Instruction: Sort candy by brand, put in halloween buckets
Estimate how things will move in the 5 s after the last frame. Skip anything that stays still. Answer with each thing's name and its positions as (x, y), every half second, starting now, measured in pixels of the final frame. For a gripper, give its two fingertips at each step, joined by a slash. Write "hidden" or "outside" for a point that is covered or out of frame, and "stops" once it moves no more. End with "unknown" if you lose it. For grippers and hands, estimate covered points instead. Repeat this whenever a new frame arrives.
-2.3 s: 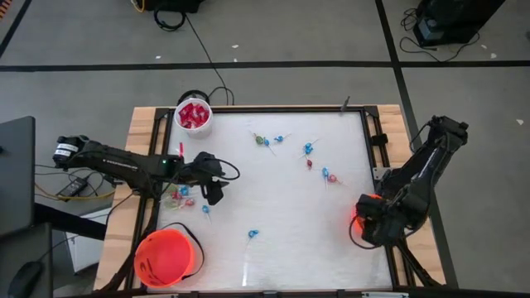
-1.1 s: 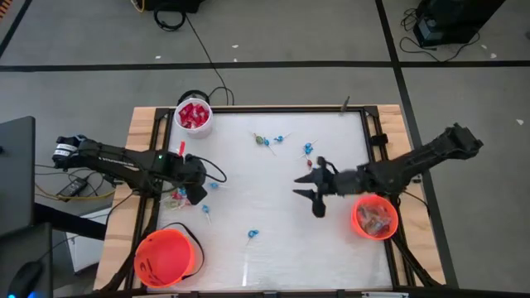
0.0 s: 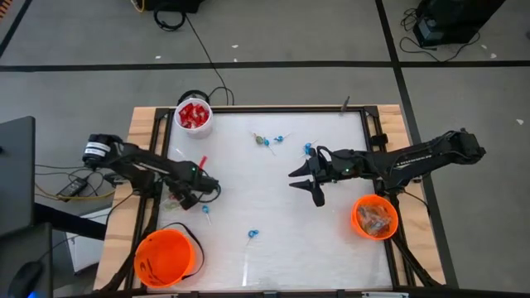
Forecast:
green wrapped candy: hidden hidden hidden hidden hidden hidden hidden hidden (265, 188) (270, 190) (278, 191)
robot's left gripper: (172, 186)/(176, 192) (174, 188)/(176, 192) (209, 182)/(209, 183) (248, 180)/(249, 181) (224, 180)/(225, 183) (230, 181)/(230, 182) (228, 180)/(231, 186) (250, 183)/(250, 183) (261, 191)/(261, 191) (268, 191)/(268, 191) (263, 189)/(263, 194)
robot's right gripper: (289, 185)/(289, 176) (290, 188)/(289, 179) (290, 189)/(289, 180) (283, 200)/(283, 191) (276, 204)/(276, 195) (276, 202)/(275, 193) (276, 202)/(275, 194) (275, 196)/(276, 188) (273, 192)/(274, 184) (273, 195)/(273, 189) (278, 188)/(278, 188)

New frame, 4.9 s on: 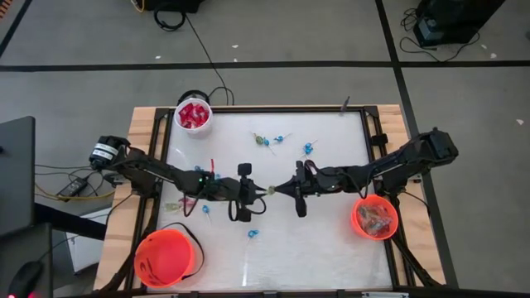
green wrapped candy: (271, 190) (308, 195) hidden hidden hidden hidden hidden hidden hidden hidden hidden
robot's left gripper: (267, 190)/(267, 193) (246, 189)/(248, 196) (236, 196)/(238, 202) (232, 196)/(234, 202) (231, 195)/(233, 201) (200, 194)/(202, 200) (183, 194)/(186, 200) (176, 204)/(179, 210) (184, 209)/(184, 209) (221, 205)/(221, 206) (264, 221)/(264, 222)
robot's right gripper: (275, 189)/(275, 189) (309, 193)/(309, 193) (355, 202)/(355, 202) (373, 215)/(373, 215) (367, 217)/(371, 210) (338, 195)/(343, 186) (322, 202)/(326, 193) (316, 197)/(320, 188) (313, 199)/(317, 190) (308, 208)/(312, 199) (291, 227)/(290, 216)

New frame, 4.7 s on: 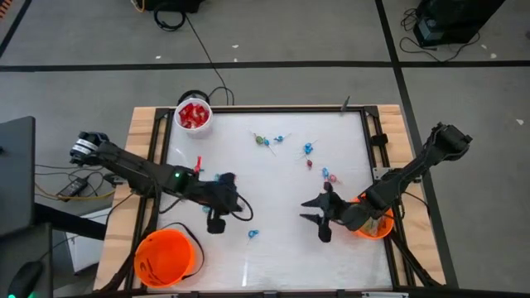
green wrapped candy: hidden (278, 226) (281, 226) (282, 226) (309, 207) (337, 205) (359, 207) hidden hidden hidden (363, 210)
robot's left gripper: (242, 210)/(242, 210) (273, 229)/(273, 229) (282, 230)/(281, 230) (276, 218)/(276, 221) (264, 189)/(265, 193) (252, 187)/(253, 191) (249, 187)/(251, 191) (249, 185)/(250, 188) (250, 186)/(251, 190) (254, 185)/(255, 189) (270, 185)/(271, 189)
robot's right gripper: (301, 215)/(302, 205) (287, 228)/(286, 216) (285, 229)/(283, 220) (287, 228)/(287, 227) (313, 207)/(313, 207) (352, 208)/(352, 208) (369, 207)/(370, 207) (363, 211)/(367, 207) (339, 193)/(341, 187) (325, 173)/(329, 169) (328, 170)/(332, 166)

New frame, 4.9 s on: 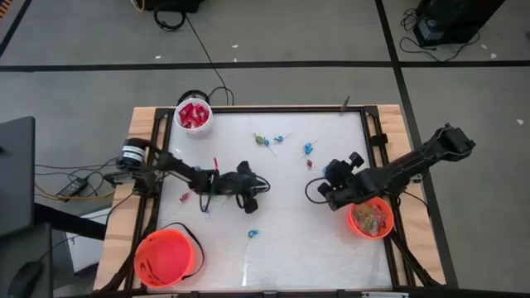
pink lollipop: hidden hidden hidden hidden hidden (298, 173) (287, 173) (276, 173) (275, 173) (268, 178) (233, 190)
robot's left gripper: (266, 185)/(267, 188) (271, 184)/(272, 188) (271, 187)/(272, 190) (271, 187)/(272, 190) (271, 184)/(272, 187) (274, 178)/(274, 185) (276, 173)/(276, 182) (278, 169)/(278, 178) (278, 170)/(278, 176) (271, 176)/(271, 182) (236, 189)/(235, 195)
robot's right gripper: (327, 167)/(331, 163) (335, 181)/(338, 177) (336, 182)/(338, 178) (339, 184)/(341, 180) (337, 183)/(338, 182) (298, 177)/(298, 176) (282, 176)/(282, 175) (277, 176)/(277, 175) (275, 178)/(275, 177) (284, 176)/(286, 171) (308, 175)/(309, 169)

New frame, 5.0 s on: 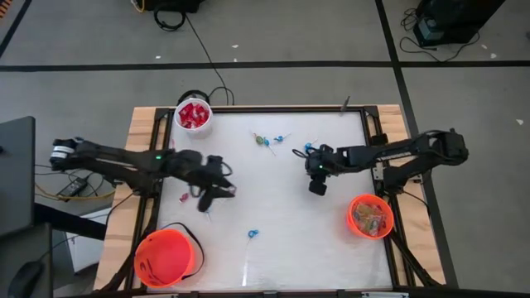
pink lollipop: (233, 190) hidden hidden hidden hidden (169, 260) stops
robot's left gripper: (236, 189)/(235, 195) (202, 195)/(201, 202) (178, 233)/(177, 239) (179, 240)/(178, 248) (181, 238)/(179, 251) (180, 239)/(176, 252) (200, 202)/(201, 216) (201, 173)/(206, 183) (197, 161)/(204, 169) (196, 165)/(201, 173) (198, 168)/(201, 172)
robot's right gripper: (308, 175)/(309, 169) (293, 167)/(295, 160) (273, 164)/(276, 158) (261, 144)/(265, 138) (259, 143)/(263, 135) (258, 143)/(263, 137) (264, 143)/(266, 138) (273, 161)/(274, 157) (269, 179)/(270, 176) stops

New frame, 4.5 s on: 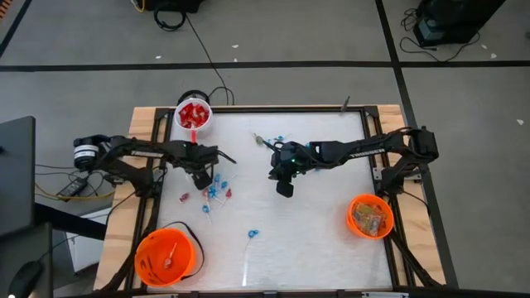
robot's left gripper: (196, 165)/(201, 173) (198, 168)/(201, 172) (192, 169)/(193, 171) (171, 220)/(172, 223) (162, 247)/(164, 252) (171, 221)/(175, 230) (183, 189)/(189, 196) (181, 191)/(188, 197) (180, 196)/(186, 201) (186, 196)/(186, 196) (172, 217)/(173, 218)

